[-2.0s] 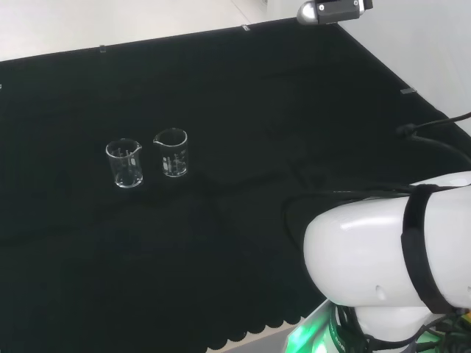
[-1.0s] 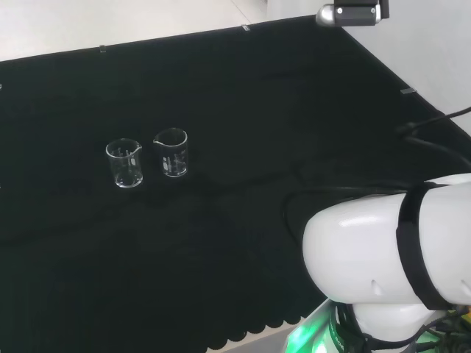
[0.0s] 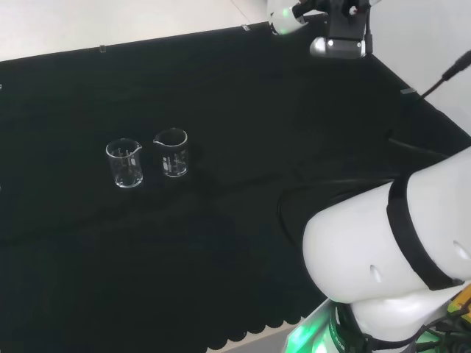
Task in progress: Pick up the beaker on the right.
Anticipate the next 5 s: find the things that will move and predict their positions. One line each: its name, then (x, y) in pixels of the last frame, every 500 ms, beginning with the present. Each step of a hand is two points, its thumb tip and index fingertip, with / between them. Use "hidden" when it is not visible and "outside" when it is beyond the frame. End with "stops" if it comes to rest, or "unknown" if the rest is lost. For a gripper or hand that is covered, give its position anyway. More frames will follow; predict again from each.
five-fingered robot hand: (271, 24)/(280, 0) (283, 30)/(293, 10) (261, 49)/(269, 28) (244, 63)/(249, 41) (233, 80)/(237, 53) (226, 97)/(226, 65) (220, 109)/(217, 75) (217, 114)/(212, 81) (214, 116)/(208, 85) (210, 119)/(203, 86) (204, 125)/(196, 92)

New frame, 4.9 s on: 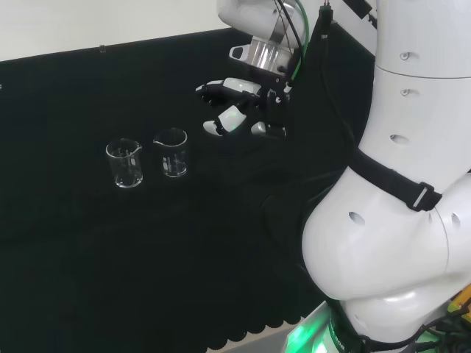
five-fingered robot hand: (205, 124)/(197, 91) (202, 129)/(194, 96) (199, 133)/(191, 101) (198, 136)/(190, 103) (196, 139)/(188, 104) (194, 142)/(185, 107) (192, 145)/(182, 111) (190, 148)/(179, 114) (188, 150)/(177, 116) (187, 151)/(176, 118) (185, 152)/(174, 120)

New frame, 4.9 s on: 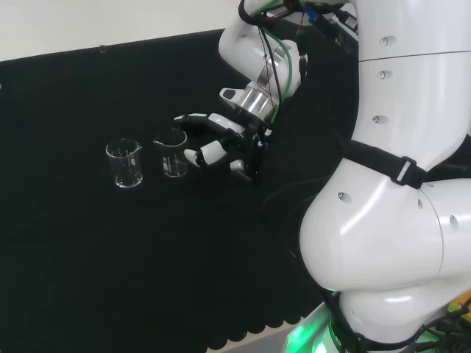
five-fingered robot hand: (185, 152)/(174, 120) (183, 152)/(173, 121) (180, 154)/(171, 123) (175, 157)/(167, 124) (171, 157)/(165, 124) (168, 157)/(163, 124) (166, 157)/(163, 124) (165, 157)/(162, 125) (164, 157)/(161, 126) (163, 158)/(159, 129) (163, 159)/(157, 133)

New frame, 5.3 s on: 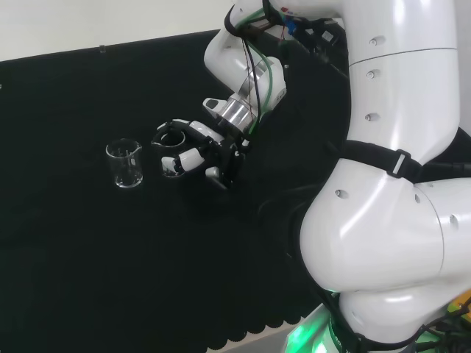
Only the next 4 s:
clear glass beaker: (171, 153) (171, 153) (170, 154) (169, 153) (171, 149) (173, 143) (176, 136) (178, 129) (179, 127)
five-fingered robot hand: (163, 160)/(155, 135) (162, 159)/(155, 135) (160, 159)/(155, 137) (156, 160)/(160, 136) (156, 157)/(163, 133) (159, 151)/(164, 127) (162, 145)/(165, 120) (164, 138)/(167, 113) (167, 135)/(168, 110)

